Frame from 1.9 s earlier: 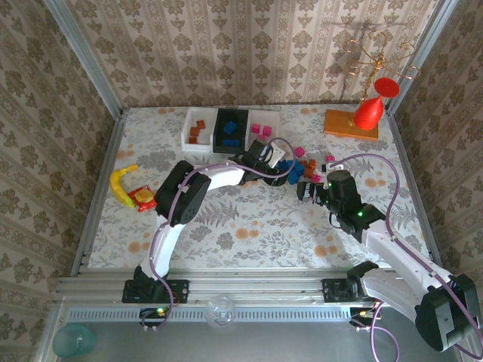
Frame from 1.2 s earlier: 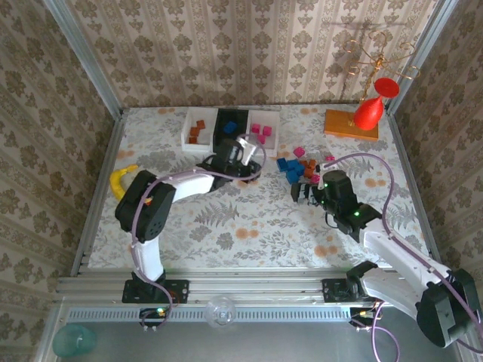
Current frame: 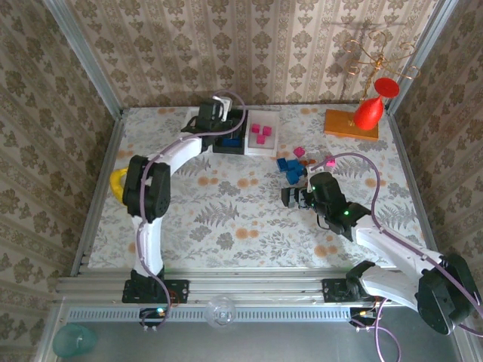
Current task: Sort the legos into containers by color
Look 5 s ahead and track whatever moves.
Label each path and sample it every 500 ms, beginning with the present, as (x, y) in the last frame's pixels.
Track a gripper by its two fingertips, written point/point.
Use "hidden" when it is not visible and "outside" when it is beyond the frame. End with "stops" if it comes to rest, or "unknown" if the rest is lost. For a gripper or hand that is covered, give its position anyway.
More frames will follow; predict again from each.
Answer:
blue lego brick: (293, 176) hidden hidden hidden hidden hidden hidden hidden hidden (226, 135) (226, 135)
robot's left gripper: (221, 121)/(237, 123) (214, 148)/(230, 151) (211, 171)/(226, 175) (208, 171)/(225, 176) (207, 174)/(223, 178) (197, 173)/(214, 175) (187, 179)/(204, 179) (185, 174)/(203, 176) (187, 175)/(206, 176) (216, 182)/(232, 190) (220, 181)/(235, 190)
robot's right gripper: (286, 190)/(312, 186) (282, 180)/(307, 177) (277, 177)/(299, 174) (277, 181)/(294, 177) (275, 174)/(284, 172) (258, 168)/(266, 166) (232, 135)/(240, 134) (225, 125)/(232, 124) (225, 127)/(240, 126) (274, 147)/(295, 146) (286, 163)/(307, 160)

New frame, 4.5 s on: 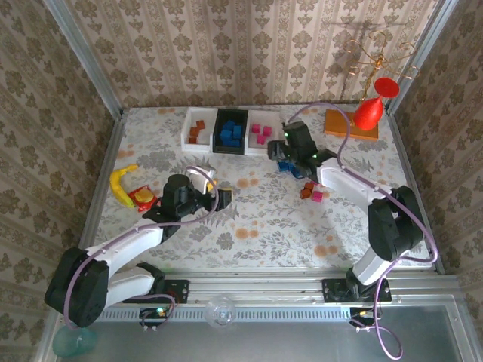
blue lego brick: (297, 173) hidden hidden hidden hidden hidden hidden hidden hidden (235, 139) (235, 139)
robot's left gripper: (216, 182)/(231, 190) (220, 181)/(235, 190) (219, 181)/(234, 190) (219, 181)/(234, 190) (219, 181)/(234, 190) (232, 186)/(246, 198) (215, 176)/(231, 185) (186, 173)/(205, 175) (194, 174)/(211, 175) (198, 176)/(215, 178) (223, 184)/(238, 192)
robot's right gripper: (273, 146)/(294, 145) (286, 163)/(308, 160) (283, 169)/(303, 164) (272, 183)/(292, 177) (279, 178)/(299, 173) (281, 180)/(299, 177) (275, 174)/(286, 172) (240, 141)/(251, 141) (227, 124)/(238, 123) (226, 126)/(243, 123) (268, 153)/(290, 150)

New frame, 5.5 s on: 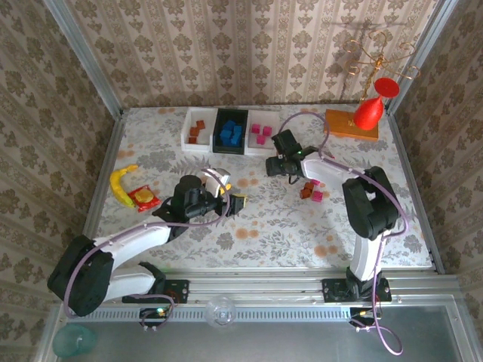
blue lego brick: hidden hidden (283, 165) (282, 167) (279, 169) (277, 170) hidden hidden hidden (223, 133) (223, 132)
robot's left gripper: (231, 186)/(245, 196) (228, 183)/(243, 193) (227, 184)/(242, 194) (226, 184)/(241, 195) (225, 182)/(240, 193) (209, 176)/(227, 184) (198, 175)/(216, 180) (195, 177)/(213, 180) (196, 177)/(214, 181) (204, 179)/(221, 184) (222, 183)/(237, 192)
robot's right gripper: (273, 168)/(290, 166) (268, 163)/(283, 160) (273, 162)/(288, 159) (272, 161)/(286, 159) (268, 168)/(279, 164) (269, 169)/(278, 166) (263, 170)/(270, 168) (235, 147)/(241, 146) (224, 122)/(231, 122) (224, 126)/(240, 124) (272, 148)/(293, 147)

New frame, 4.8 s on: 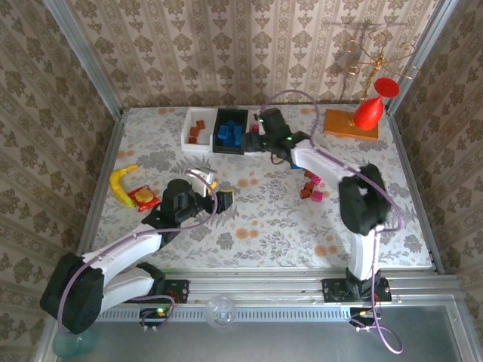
blue lego brick: (296, 164) (296, 164) (295, 164) (294, 164) hidden (281, 170) hidden hidden hidden (239, 123) (239, 123)
robot's left gripper: (217, 183)/(232, 191) (237, 180)/(251, 190) (246, 183)/(259, 190) (233, 181)/(247, 187) (229, 180)/(243, 186) (209, 174)/(225, 179) (197, 168)/(214, 171) (201, 173)/(217, 176) (221, 170)/(236, 175) (246, 169)/(259, 177) (245, 168)/(259, 176)
robot's right gripper: (247, 140)/(266, 137) (286, 160)/(307, 159) (285, 161)/(304, 159) (277, 171)/(292, 168) (276, 170)/(289, 167) (267, 171)/(278, 169) (238, 133)/(247, 132) (227, 112)/(242, 112) (274, 136)/(294, 134) (295, 153)/(314, 150) (293, 155)/(307, 152)

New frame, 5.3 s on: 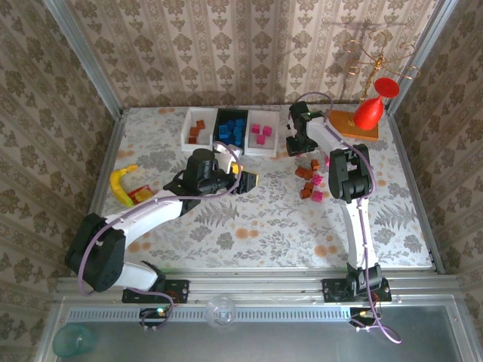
pink lego brick: (299, 152) hidden hidden (256, 134) stops
robot's left gripper: (243, 168)/(257, 176) (232, 168)/(247, 176) (226, 167)/(241, 174) (224, 167)/(239, 174) (226, 171)/(240, 178) (229, 177)/(244, 185) (226, 177)/(242, 185) (226, 176)/(242, 184) (226, 178)/(242, 186) (232, 181)/(247, 190) (233, 182)/(248, 191)
robot's right gripper: (294, 153)/(304, 151) (292, 155)/(299, 154) (258, 125)/(265, 123) (252, 127)/(265, 125) (272, 139)/(290, 136) (293, 155)/(312, 154) (292, 156)/(311, 159) (294, 160)/(314, 164) (294, 163)/(314, 166) (293, 183)/(312, 182) (294, 188)/(313, 187)

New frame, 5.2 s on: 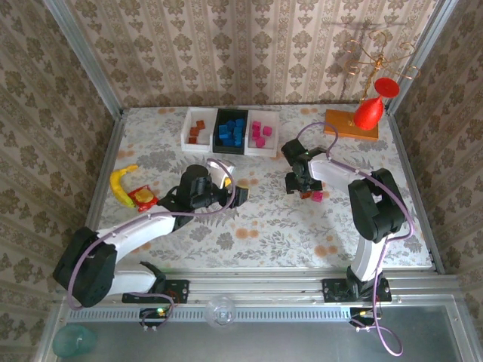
brown lego brick: (305, 193) (302, 197) (299, 199) (297, 199) hidden hidden (194, 134) stops
robot's left gripper: (234, 179)/(248, 189) (234, 178)/(248, 188) (234, 178)/(248, 188) (229, 176)/(245, 185) (191, 174)/(211, 177) (182, 172)/(203, 173) (184, 172)/(205, 173) (222, 177)/(238, 186) (232, 180)/(248, 192) stops
robot's right gripper: (294, 190)/(312, 188) (289, 195)/(305, 192) (293, 202)/(307, 199) (277, 193)/(285, 192) (218, 147)/(225, 147) (201, 130)/(207, 130) (204, 120)/(218, 120) (260, 141)/(279, 140) (292, 171)/(315, 170) (292, 171)/(313, 170) (284, 164)/(304, 162)

